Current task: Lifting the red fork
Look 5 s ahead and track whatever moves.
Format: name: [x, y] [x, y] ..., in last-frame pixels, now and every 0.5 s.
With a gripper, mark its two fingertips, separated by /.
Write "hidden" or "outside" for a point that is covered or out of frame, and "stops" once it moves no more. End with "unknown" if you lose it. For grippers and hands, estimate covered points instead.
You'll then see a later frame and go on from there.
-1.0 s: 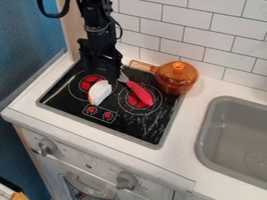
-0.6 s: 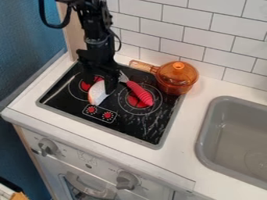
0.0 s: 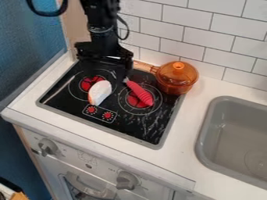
red-handled fork: [134, 89] [134, 89] [134, 89] [134, 89] [134, 89] [134, 88] [133, 87] [135, 90] [137, 93] [138, 97] [139, 102]
black robot gripper: [89, 78]/[120, 82] [106, 84]/[136, 83] [121, 94]/[148, 87] [125, 96]/[150, 88] [128, 97]/[151, 89] [129, 97]/[148, 90] [129, 95]/[142, 91] [130, 97]/[144, 93] [131, 100]/[145, 94] [132, 103]/[147, 97] [135, 109]/[149, 101]

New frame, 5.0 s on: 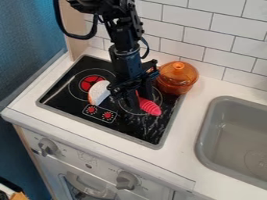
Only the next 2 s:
red-handled fork: [139, 102] [130, 102] [120, 96] [105, 89] [96, 86]
white cheese wedge with orange rind: [100, 92] [96, 91] [86, 86] [71, 80] [62, 78]
black robot gripper: [135, 109]/[149, 101] [128, 108]/[140, 99] [120, 104]/[129, 94] [106, 96]/[113, 86] [97, 94]/[105, 83]

